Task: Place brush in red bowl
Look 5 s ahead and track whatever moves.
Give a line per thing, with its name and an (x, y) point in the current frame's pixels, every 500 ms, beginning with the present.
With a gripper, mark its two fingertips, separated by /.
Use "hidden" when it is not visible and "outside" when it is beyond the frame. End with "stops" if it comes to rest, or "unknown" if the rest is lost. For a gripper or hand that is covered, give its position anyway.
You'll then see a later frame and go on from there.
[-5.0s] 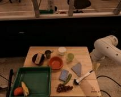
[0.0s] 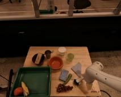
white dish brush with black bristles: (83, 78) (83, 78) (83, 78) (83, 79) (83, 79) (81, 77) (79, 75) (76, 74) (73, 72) (71, 70) (68, 68)
robot's right gripper: (89, 90)/(82, 76) (89, 88)/(82, 75) (89, 87)/(82, 74) (88, 83)/(84, 75) (86, 79)/(86, 78) (86, 77)/(86, 77) (86, 75)/(86, 74) (82, 73)/(81, 72) (78, 71)/(78, 70) (74, 69)/(73, 69) (71, 67)/(70, 67)

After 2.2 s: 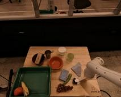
white dish brush with black bristles: (83, 79) (80, 77) (78, 75) (75, 73) (72, 71) (70, 69) (68, 68) (66, 67) (64, 66) (63, 65) (61, 64)
robot's right gripper: (86, 79)/(86, 78) (86, 76)/(86, 76) (86, 74)/(85, 73) (81, 72)/(80, 71) (77, 70)/(76, 70) (72, 68)/(71, 67) (70, 67)/(69, 66) (67, 65)/(66, 65) (65, 64)/(64, 63) (62, 63)/(61, 62) (59, 62)/(58, 62)

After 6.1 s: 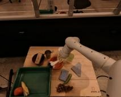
white dish brush with black bristles: (58, 62) (57, 61) (56, 60) (56, 60) (57, 60) (58, 60) stops
robot's right gripper: (58, 62)/(58, 62) (58, 61)/(57, 61) (57, 61)/(56, 60) (58, 63)/(54, 57) (60, 65)/(53, 55) stops

